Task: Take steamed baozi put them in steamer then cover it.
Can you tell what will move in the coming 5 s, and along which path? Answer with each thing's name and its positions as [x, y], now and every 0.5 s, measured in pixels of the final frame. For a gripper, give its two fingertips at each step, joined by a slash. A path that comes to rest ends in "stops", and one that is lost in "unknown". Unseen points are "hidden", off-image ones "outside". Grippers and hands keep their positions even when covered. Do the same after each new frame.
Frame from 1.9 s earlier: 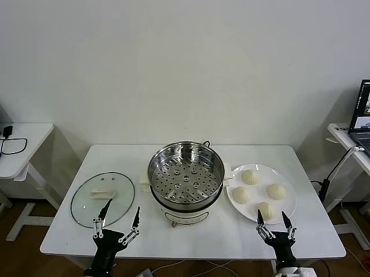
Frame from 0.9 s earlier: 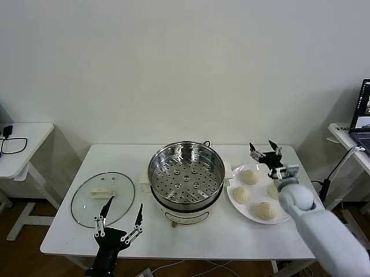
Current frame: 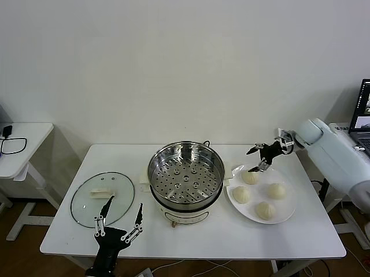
white baozi: [250, 177] [250, 177] [250, 177] [250, 176] [245, 161] [225, 146] [196, 150] [188, 159] [187, 160] stops
robot's left gripper: [111, 198]/[141, 205] [111, 199]/[141, 206] [111, 199]/[140, 206] [109, 198]/[139, 204] [108, 196]/[139, 203] [109, 195]/[140, 202] [108, 195]/[139, 202] [105, 194]/[137, 201] [104, 194]/[135, 200] [107, 193]/[138, 200] [108, 193]/[139, 200]
robot's right gripper: [252, 159]/[255, 177] [254, 165]/[261, 182] [253, 168]/[259, 184] [251, 171]/[256, 184] [249, 156]/[256, 168] [212, 134]/[225, 144] [188, 152]/[203, 157] [182, 159]/[198, 163] [181, 159]/[201, 163] [208, 141]/[225, 155] [241, 162]/[252, 180]

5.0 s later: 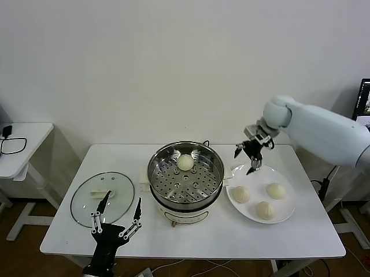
white baozi: [242, 194] [242, 194] [241, 194] [241, 191] [239, 174] [214, 152] [183, 166] [170, 176] [169, 179] stops
robot's right gripper: [241, 162]/[252, 180] [245, 181]/[254, 198] [241, 186]/[249, 203] [243, 187]/[249, 201] [241, 161]/[248, 175] [208, 146]/[218, 160] [181, 161]/[189, 176] [171, 169]/[178, 184] [171, 167]/[180, 186] [214, 150]/[224, 170] [261, 173]/[272, 192]

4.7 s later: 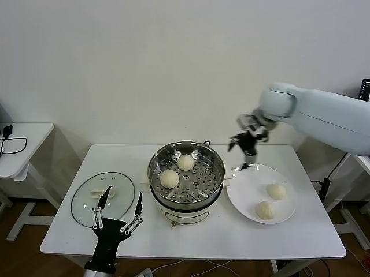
white baozi: [266, 211] [266, 211] [266, 211] [266, 210] [261, 201] [238, 164] [205, 163] [195, 182] [193, 191] stops
robot's right gripper: [240, 154]/[251, 173] [266, 185]/[278, 204] [266, 200]/[278, 218] [264, 204]/[274, 220] [264, 197]/[273, 211] [230, 155]/[244, 166] [193, 164]/[211, 168] [189, 183]/[207, 181] [187, 193]/[205, 189] [185, 195]/[206, 189] [188, 174]/[211, 173]

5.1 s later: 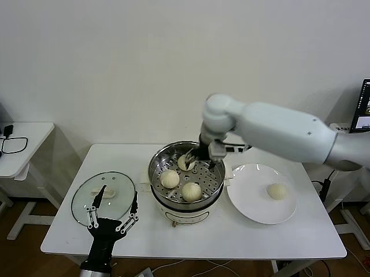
white baozi: [276, 191] [276, 191] [276, 191] [276, 191] [276, 191] [276, 188] [267, 174] [231, 163] [211, 167] [208, 170] [208, 172]
robot's left gripper: [103, 187]/[136, 193] [102, 187]/[134, 193] [101, 188]/[133, 194] [101, 189]/[133, 195] [101, 189]/[133, 195] [101, 189]/[133, 195] [100, 185]/[133, 191] [103, 184]/[135, 191] [104, 184]/[136, 190] [103, 184]/[135, 190] [99, 181]/[132, 187]
robot's right gripper: [192, 165]/[215, 167] [243, 138]/[256, 155] [276, 163]/[283, 180] [278, 178]/[285, 195] [276, 182]/[282, 200] [278, 184]/[283, 198] [268, 164]/[275, 177] [230, 153]/[239, 167] [211, 162]/[219, 177] [205, 165]/[212, 180] [207, 166]/[215, 182]

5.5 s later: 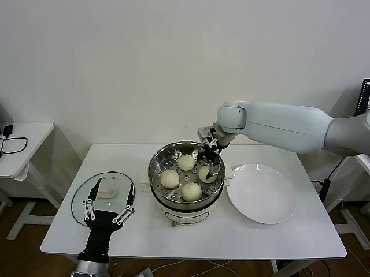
glass lid with white handle: [103, 199] [103, 199] [103, 199] [103, 199] [103, 199] [103, 199] [103, 199] [103, 199] [102, 199] [89, 185] [128, 171]
robot's left gripper: [99, 180]/[131, 186] [98, 177]/[130, 184] [101, 175]/[127, 185] [100, 186]/[113, 198] [96, 191]/[102, 203] [97, 185]/[103, 197] [99, 180]/[104, 193] [100, 176]/[105, 188] [101, 181]/[103, 186] [92, 174]/[93, 176] [98, 138]/[100, 140]
robot's right gripper: [202, 161]/[210, 179] [188, 111]/[185, 134] [236, 96]/[214, 108] [283, 141]/[259, 142] [290, 169]/[266, 167] [288, 178]/[265, 176] stops

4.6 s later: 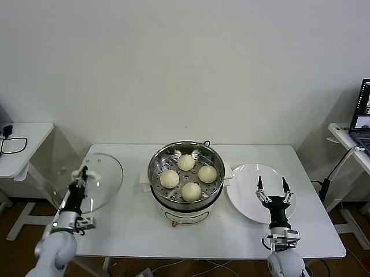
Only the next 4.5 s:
glass lid with white handle: [87, 184] [134, 169] [170, 162] [186, 167] [187, 170] stops
robot's left gripper: [89, 170]/[90, 172] [107, 136]/[109, 138] [170, 140]/[171, 142] [187, 144]/[187, 147] [190, 148]/[190, 150] [190, 150]/[190, 152] [190, 151]/[190, 153] [189, 150]/[189, 155] [187, 148]/[188, 163] [164, 147]/[175, 165]
robot's right gripper: [285, 179]/[262, 178] [286, 178]/[263, 176] [286, 180]/[263, 177] [283, 180]/[260, 178] [281, 180]/[258, 178] [281, 180]/[258, 178] [280, 179]/[257, 177] [280, 179]/[257, 177] [279, 177]/[257, 175] [277, 179]/[254, 177]

